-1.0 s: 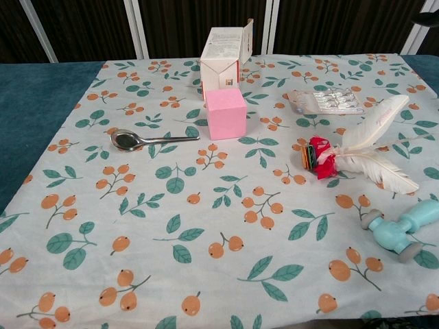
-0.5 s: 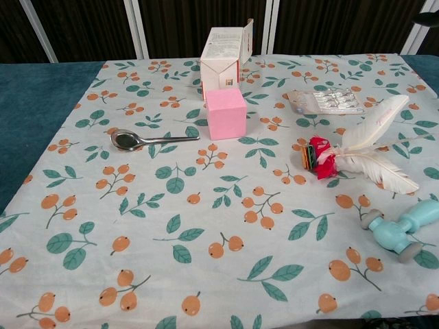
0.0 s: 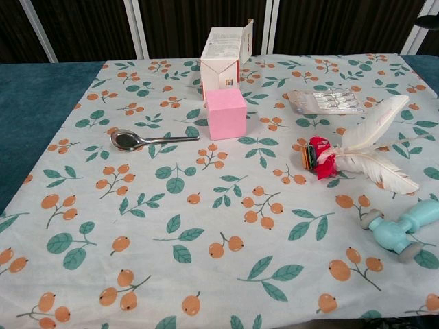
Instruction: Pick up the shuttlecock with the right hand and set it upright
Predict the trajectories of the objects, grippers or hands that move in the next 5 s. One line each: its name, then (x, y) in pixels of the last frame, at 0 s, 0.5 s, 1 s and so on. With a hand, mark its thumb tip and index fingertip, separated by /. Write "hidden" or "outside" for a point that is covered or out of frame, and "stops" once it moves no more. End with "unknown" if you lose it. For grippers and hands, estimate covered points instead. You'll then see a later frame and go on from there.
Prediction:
white feather shuttlecock with red base: (361, 148) (361, 148) (361, 148) (361, 148) (361, 148) (361, 148) (361, 147) (360, 146) (351, 138) (331, 128) (312, 119)
right robot hand: (415, 21)/(434, 0) outside outside (436, 140)/(422, 111) (421, 150)/(415, 130) (405, 147)/(405, 135) (399, 143)/(399, 135) (397, 139)/(397, 131) (368, 122)/(367, 111) (324, 108)/(318, 87) (294, 102)/(291, 62)

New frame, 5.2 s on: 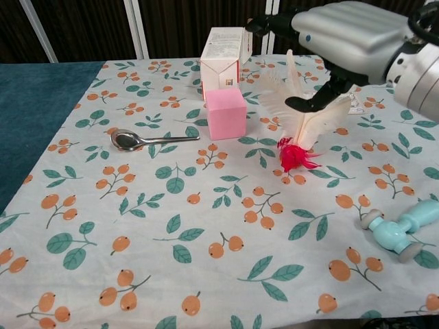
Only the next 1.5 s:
right robot hand: (287, 101)/(287, 52) (378, 42)/(396, 7) outside outside

